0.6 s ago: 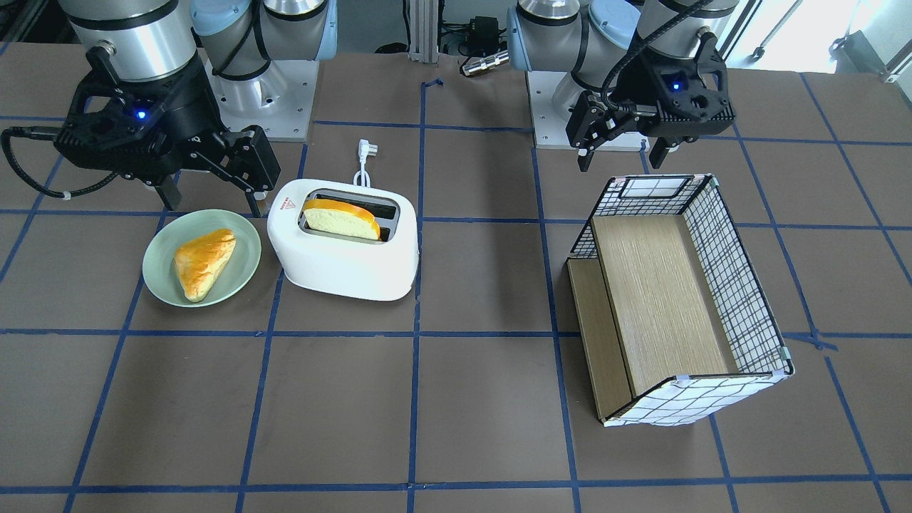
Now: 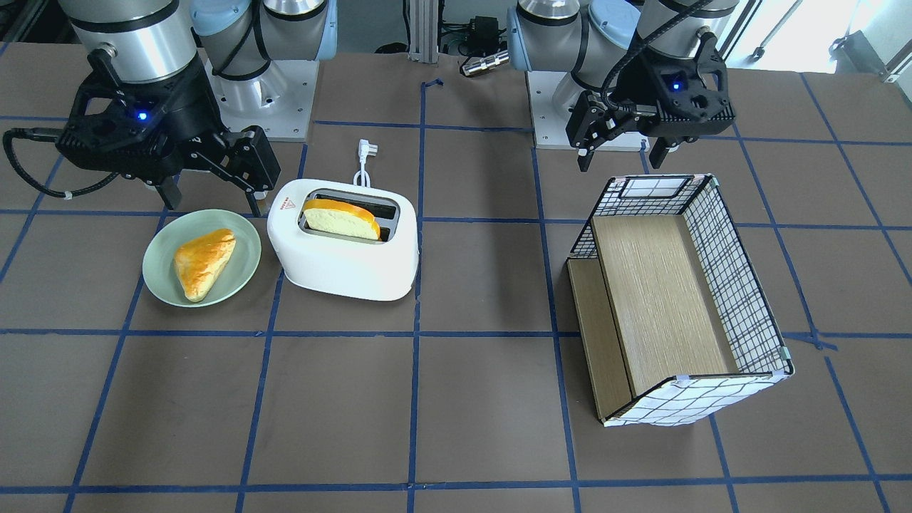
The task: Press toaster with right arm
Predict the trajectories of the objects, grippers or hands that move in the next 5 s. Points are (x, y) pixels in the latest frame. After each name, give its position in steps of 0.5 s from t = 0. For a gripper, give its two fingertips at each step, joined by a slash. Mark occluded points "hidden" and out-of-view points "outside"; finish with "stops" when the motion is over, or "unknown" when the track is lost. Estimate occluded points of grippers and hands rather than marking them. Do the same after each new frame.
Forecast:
robot's right gripper: (258, 212)/(181, 205) (252, 208)/(177, 202) (216, 209)/(174, 204) (220, 205)/(220, 205) (252, 206)/(252, 206) (269, 205)/(269, 205) stops

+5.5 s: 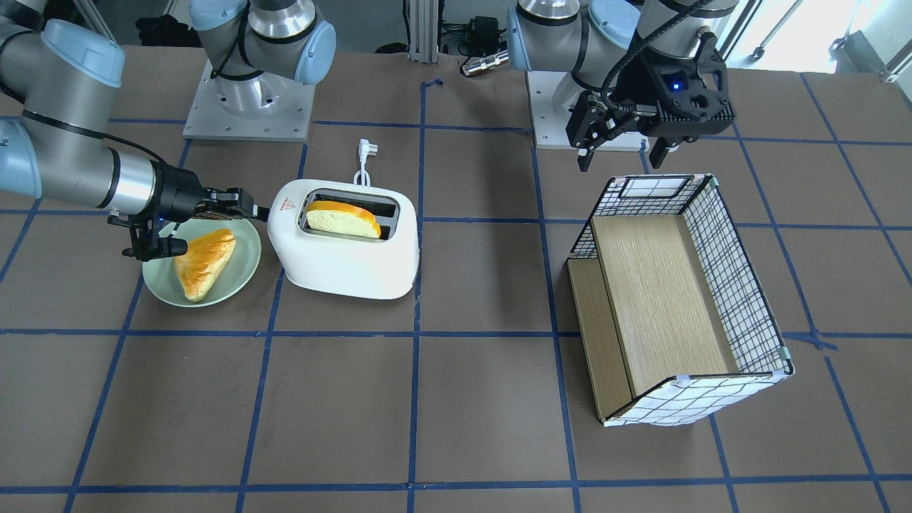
robot's right gripper: (268, 216)/(268, 216) (270, 220)/(270, 220) (271, 224)/(271, 224) (273, 228)/(272, 228) (276, 231)/(276, 231) (273, 233)/(273, 233) (244, 225)/(244, 225) (177, 195)/(177, 195) (158, 163)/(146, 162) (221, 180)/(149, 171) (225, 192)/(150, 180)

